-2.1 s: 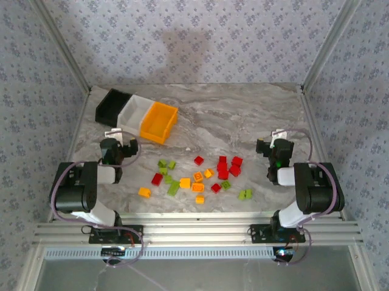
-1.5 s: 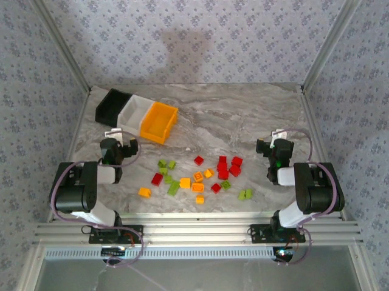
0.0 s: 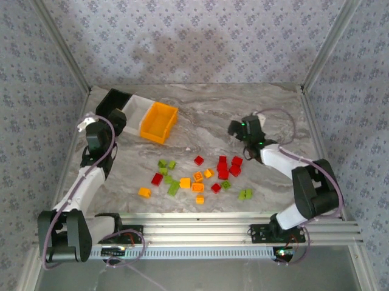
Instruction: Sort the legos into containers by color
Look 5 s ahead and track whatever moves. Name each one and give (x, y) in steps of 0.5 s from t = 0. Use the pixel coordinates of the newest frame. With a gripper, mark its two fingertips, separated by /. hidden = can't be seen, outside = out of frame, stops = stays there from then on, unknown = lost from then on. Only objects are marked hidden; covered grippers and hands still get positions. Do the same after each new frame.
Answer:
black, white and yellow joined bins: (137, 116) (137, 116) (138, 116) (150, 119) (181, 119) (190, 128) (196, 133) stops
robot's left gripper: (106, 128)/(117, 112) (105, 131)/(113, 114) (114, 137)/(123, 121) (120, 139)/(131, 124) (127, 139)/(139, 125) (133, 142)/(146, 130) (136, 143)/(150, 132) (141, 148)/(157, 139) (141, 155)/(157, 147) (142, 158)/(157, 150) (142, 160)/(157, 152)
robot's right gripper: (235, 125)/(253, 133) (174, 120)/(191, 127) (169, 123)/(182, 129) (185, 128)/(189, 129) (219, 129)/(222, 130) (233, 134)/(235, 134) (229, 130)/(238, 130) (225, 145)/(241, 148) (236, 184)/(252, 187) (226, 183)/(241, 184) (230, 184)/(241, 184)

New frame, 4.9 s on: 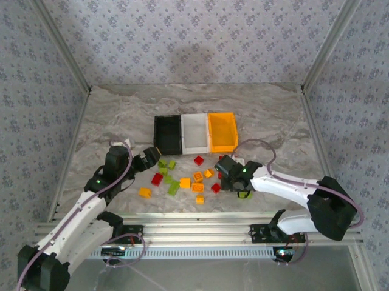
robot's left gripper: (142, 160)/(157, 151) (142, 160)/(158, 152) (142, 160)/(158, 152) (142, 160)/(157, 151) (140, 160)/(156, 151) (140, 163)/(156, 155) (151, 164)/(166, 162) (156, 167)/(169, 168) (159, 168)/(168, 169) (161, 168)/(167, 169) (185, 139)/(191, 140)
robot's right gripper: (227, 184)/(239, 184) (237, 182)/(248, 183) (228, 184)/(243, 184) (229, 184)/(238, 184) (223, 160)/(231, 161) (220, 128)/(227, 130) (218, 128)/(231, 131) (219, 139)/(232, 142) (221, 136)/(235, 139) (224, 135)/(237, 139) (233, 146)/(247, 151)

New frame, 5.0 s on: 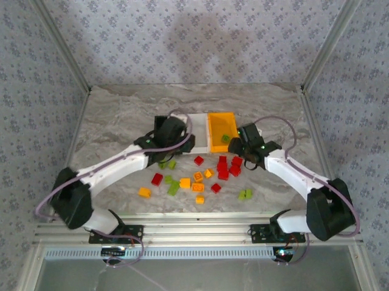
small red lego brick: (216, 188) (216, 188) (216, 188) (216, 188) (216, 188) hidden hidden hidden (191, 139) stops
robot's left gripper: (186, 139)/(192, 139) (220, 125)/(225, 126) (220, 127)/(233, 129) (204, 128)/(223, 131) (165, 156)/(184, 158) (154, 162)/(173, 163) (153, 162)/(173, 162) (151, 162)/(171, 163) (145, 166)/(165, 164) (139, 174)/(160, 172) (136, 192)/(155, 189)
robot's right gripper: (234, 146)/(247, 151) (239, 156)/(253, 161) (241, 157)/(255, 163) (237, 166)/(251, 171) (220, 186)/(236, 186) (211, 190)/(225, 187) (215, 189)/(223, 187) (199, 156)/(207, 154) (187, 139)/(196, 139) (186, 134)/(200, 135) (192, 145)/(206, 145)

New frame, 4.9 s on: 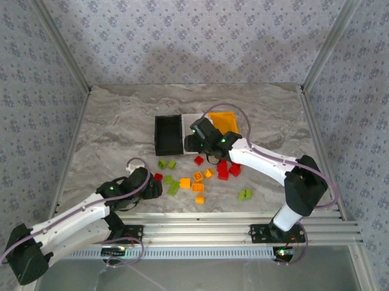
red lego brick: (223, 175) (223, 175) (223, 175) (223, 175) (223, 175) hidden hidden hidden hidden hidden (197, 139)
robot's left gripper: (137, 188)/(157, 186) (138, 193)/(153, 190) (141, 193)/(151, 191) (156, 155)/(166, 154) (168, 131)/(177, 131) (165, 126)/(183, 125) (162, 155)/(183, 153) (154, 162)/(174, 159) (147, 166)/(167, 162) (139, 175)/(160, 170) (140, 178)/(159, 174)
robot's right gripper: (189, 143)/(204, 144) (196, 146)/(211, 147) (200, 147)/(214, 148) (207, 151)/(221, 153) (218, 156)/(232, 159) (228, 162)/(242, 166) (222, 172)/(236, 175) (218, 173)/(231, 176) (217, 169)/(225, 171) (189, 137)/(198, 138) (192, 133)/(204, 136)

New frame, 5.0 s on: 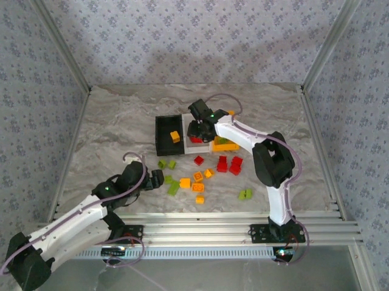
robot's left gripper: (140, 177)/(159, 174) (146, 179)/(163, 179) (148, 179)/(162, 180) (152, 179)/(159, 180) (166, 163)/(173, 164) (201, 135)/(207, 136) (198, 134)/(210, 135) (188, 139)/(207, 140) (161, 163)/(181, 162) (154, 165)/(174, 163) (152, 164)/(172, 163)
robot's right gripper: (193, 133)/(204, 136) (194, 135)/(207, 138) (200, 140)/(213, 142) (203, 140)/(217, 143) (218, 149)/(231, 153) (231, 164)/(245, 169) (235, 169)/(248, 174) (223, 163)/(236, 166) (217, 159)/(229, 161) (215, 164)/(227, 165) (216, 164)/(224, 164)

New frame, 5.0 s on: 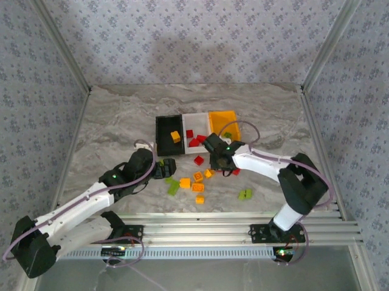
red lego brick: (220, 167) hidden hidden hidden (199, 126) stops
yellow lego brick: (198, 176) (198, 176) (198, 176) (198, 176) hidden hidden hidden hidden hidden hidden (165, 135)
robot's left gripper: (152, 164)/(172, 163) (148, 167)/(168, 165) (145, 171)/(166, 169) (156, 175)/(175, 176) (187, 169)/(202, 176) (191, 172)/(201, 178) (193, 169)/(199, 172) (174, 139)/(180, 140) (167, 135)/(176, 135) (169, 131)/(187, 132) (156, 164)/(177, 164)
robot's right gripper: (216, 164)/(224, 164) (202, 138)/(210, 139) (195, 125)/(206, 127) (202, 129)/(216, 132) (221, 150)/(235, 154) (231, 150)/(245, 156) (233, 151)/(247, 157) (233, 154)/(247, 160) (235, 154)/(248, 160) (228, 159)/(242, 164) (203, 172)/(218, 171)

